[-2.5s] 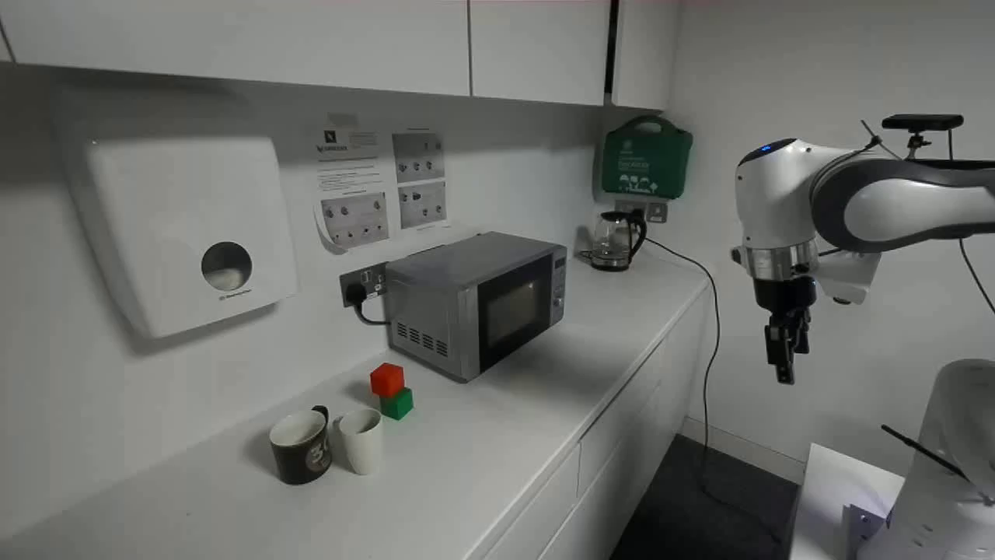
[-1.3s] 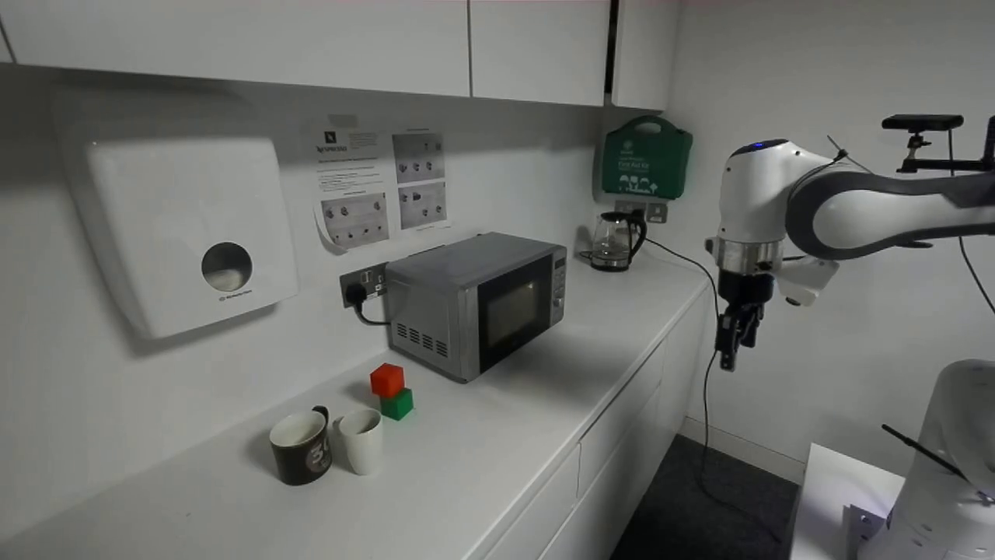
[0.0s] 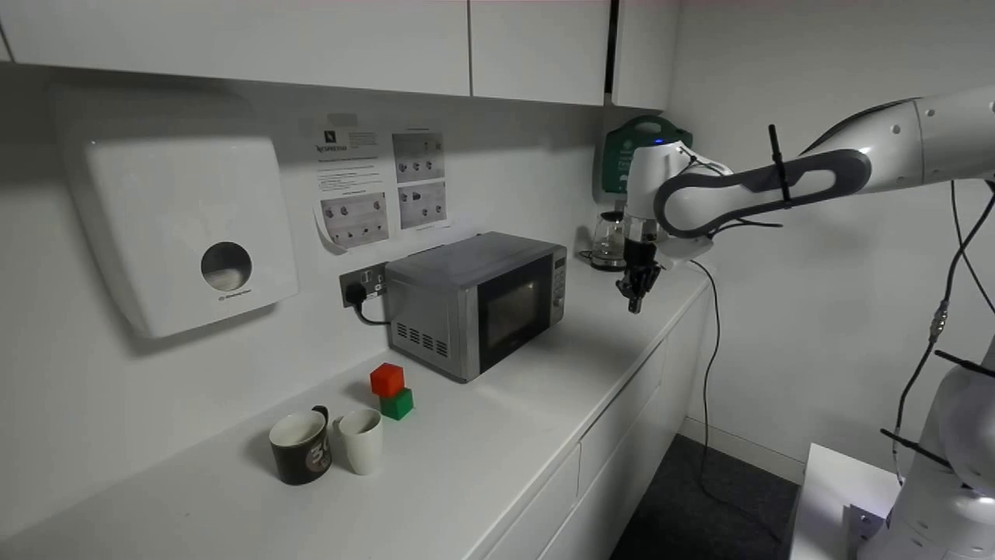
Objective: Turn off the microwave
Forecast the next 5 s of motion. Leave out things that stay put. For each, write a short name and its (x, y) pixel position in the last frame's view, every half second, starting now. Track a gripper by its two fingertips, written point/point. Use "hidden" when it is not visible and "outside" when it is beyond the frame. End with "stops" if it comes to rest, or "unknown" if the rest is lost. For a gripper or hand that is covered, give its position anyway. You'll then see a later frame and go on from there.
gripper: (634, 312)/(633, 312) (603, 309)/(603, 310) (599, 314)/(599, 314) (595, 314)/(595, 314) (581, 312)/(581, 312) (567, 308)/(567, 308) (565, 307)/(564, 307) (576, 298)/(576, 298) (566, 296)/(566, 296) stops

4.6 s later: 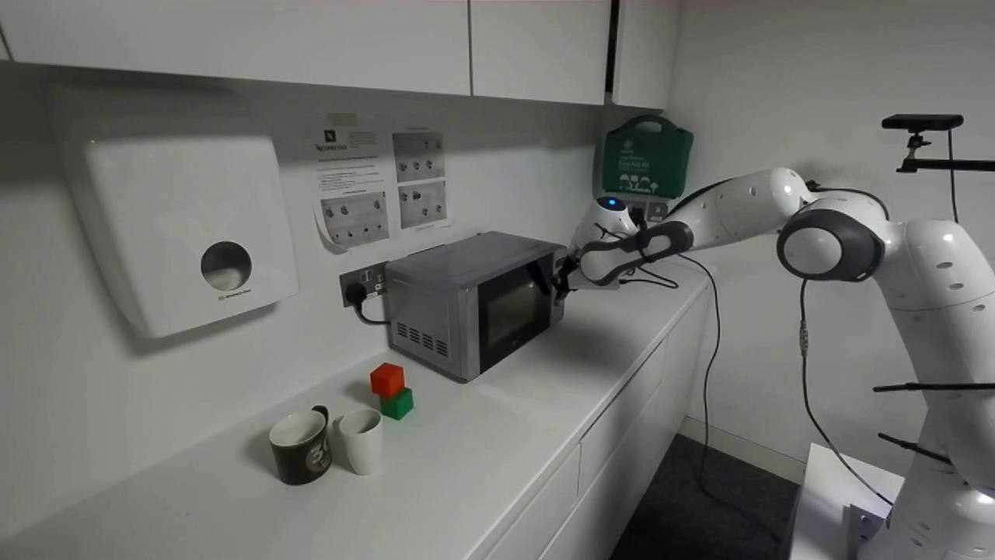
gripper: (560, 298)/(560, 298) (560, 293)/(560, 293) (560, 293)/(560, 293) (560, 293)/(560, 293) (563, 297)/(563, 297) (606, 297)/(606, 297) (644, 286)/(643, 286) (655, 274)/(655, 274) (651, 270)/(651, 270) (647, 266)/(646, 265) (648, 269)/(639, 265)

